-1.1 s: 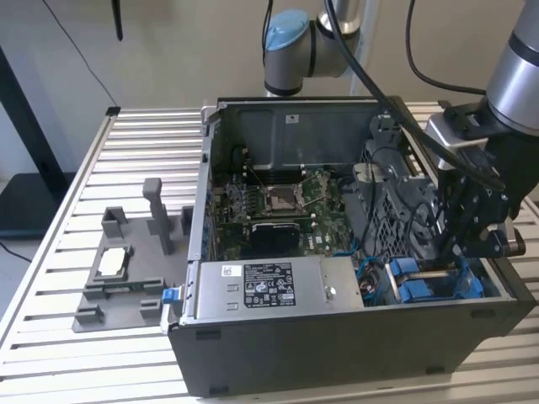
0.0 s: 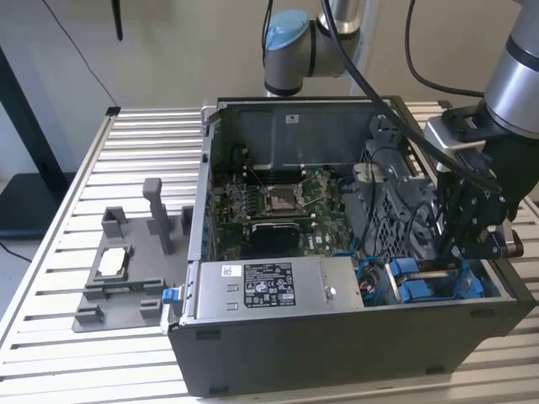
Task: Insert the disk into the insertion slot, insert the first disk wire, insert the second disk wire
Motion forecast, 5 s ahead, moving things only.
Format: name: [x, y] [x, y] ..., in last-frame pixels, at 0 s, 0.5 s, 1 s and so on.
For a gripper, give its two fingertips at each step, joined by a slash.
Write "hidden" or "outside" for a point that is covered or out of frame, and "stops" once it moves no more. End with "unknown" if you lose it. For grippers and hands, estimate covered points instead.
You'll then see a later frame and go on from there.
black two-finger gripper: [442, 266]/[434, 254] [448, 258]/[439, 245] [453, 249]/[443, 236] [458, 241]/[448, 227] [464, 232]/[453, 217] [466, 229]/[454, 215] [468, 226]/[454, 215] [470, 224]/[455, 215] [472, 221]/[455, 215] [468, 218]/[454, 215] [463, 215]/[453, 215]

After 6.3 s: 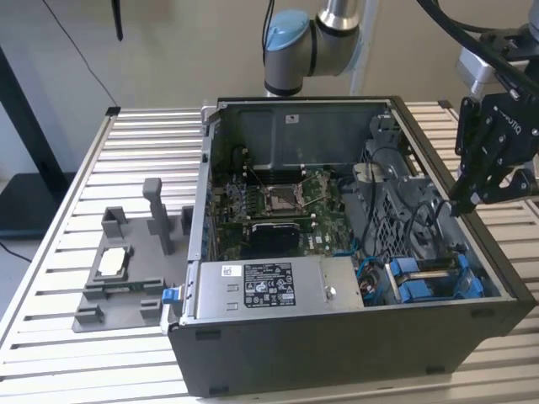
black two-finger gripper: [460, 213]/[452, 215] [460, 214]/[452, 215] [460, 214]/[452, 215] [459, 214]/[452, 215] [458, 213]/[452, 214] [457, 213]/[452, 214] [456, 212]/[452, 213] [454, 212]/[450, 213] [450, 211]/[446, 212] [446, 210]/[443, 211] [441, 209]/[438, 209]

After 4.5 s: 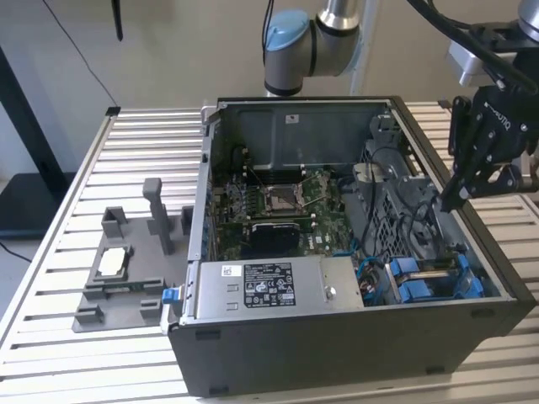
black two-finger gripper: [446, 210]/[443, 211] [441, 209]/[438, 209] [436, 208]/[433, 208] [431, 209]/[429, 209] [427, 210]/[424, 210] [424, 213]/[421, 212] [425, 223]/[422, 221] [425, 224]/[422, 222] [424, 224]/[421, 223] [424, 225]/[421, 224] [425, 229]/[423, 228]

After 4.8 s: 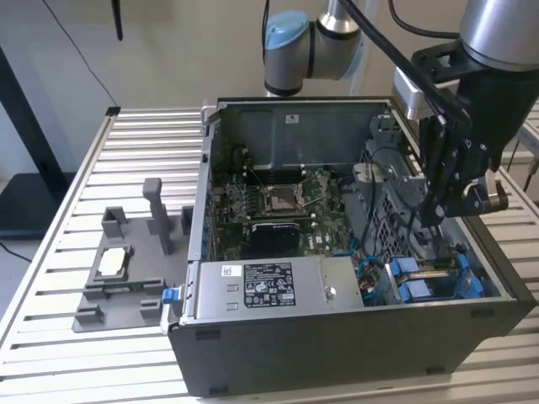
black two-finger gripper: [425, 227]/[423, 226] [425, 233]/[422, 231] [425, 237]/[423, 235] [427, 242]/[424, 240] [429, 244]/[427, 243] [431, 247]/[428, 245] [433, 250]/[430, 249] [433, 252]/[430, 250] [433, 254]/[430, 252] stops

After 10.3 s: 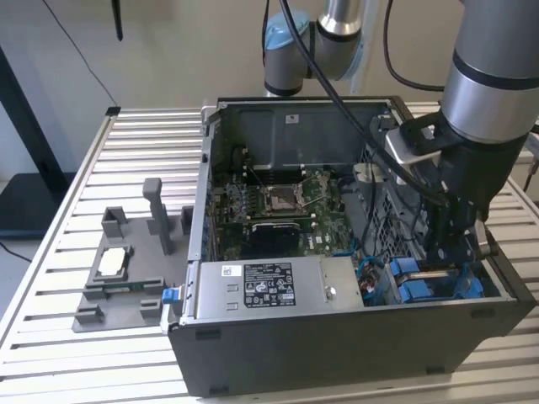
black disk cable: [414, 237] [414, 233] [414, 229] stops
black two-finger gripper: [432, 267]/[425, 256] [435, 261]/[426, 245] [438, 253]/[428, 237] [438, 249]/[428, 234] [438, 245]/[428, 231] [439, 240]/[428, 227] [439, 236]/[429, 224] [437, 236]/[428, 225] [436, 238]/[427, 227] stops

